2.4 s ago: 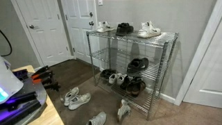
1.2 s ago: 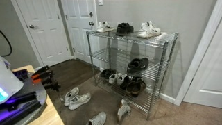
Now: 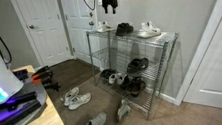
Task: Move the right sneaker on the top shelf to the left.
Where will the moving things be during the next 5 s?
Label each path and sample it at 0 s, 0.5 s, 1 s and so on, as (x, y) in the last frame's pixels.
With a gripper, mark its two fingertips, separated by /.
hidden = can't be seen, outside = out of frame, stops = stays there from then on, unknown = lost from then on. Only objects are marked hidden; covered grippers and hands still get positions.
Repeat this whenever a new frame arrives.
gripper: (114, 14)/(107, 14) (125, 15)/(118, 15) (131, 14)/(124, 14) (133, 15)/(125, 15) (137, 22)/(130, 22) (140, 22)/(133, 23) (144, 20)/(136, 22) (144, 25)/(136, 26) (142, 27)/(135, 28) (141, 27)/(138, 28) (141, 26)/(140, 27)

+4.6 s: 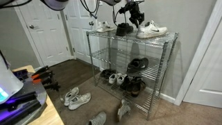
white sneaker with black swoosh: (151, 31) (150, 30) (144, 26) (142, 23) (136, 17) (130, 12) (126, 12) (124, 15) (121, 18) (117, 21) (112, 23)
gripper: (141, 27)/(138, 28) (141, 25)/(140, 25) (139, 13)/(138, 14) (137, 11)/(136, 12) (132, 5)/(131, 6) (124, 1)/(124, 2) (121, 3)/(120, 3) (117, 10)/(117, 10) (116, 11)/(116, 12) (115, 12)/(114, 12) (112, 16)/(111, 17)

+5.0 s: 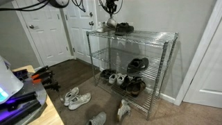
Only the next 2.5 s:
white sneaker with black swoosh: (112, 23) (111, 25) (110, 27) (109, 28) stops
gripper: (112, 16)/(111, 17) (110, 20)/(110, 20) (106, 23)/(105, 23) (106, 24)/(105, 24) (107, 24)/(102, 25) (108, 17)/(100, 19)

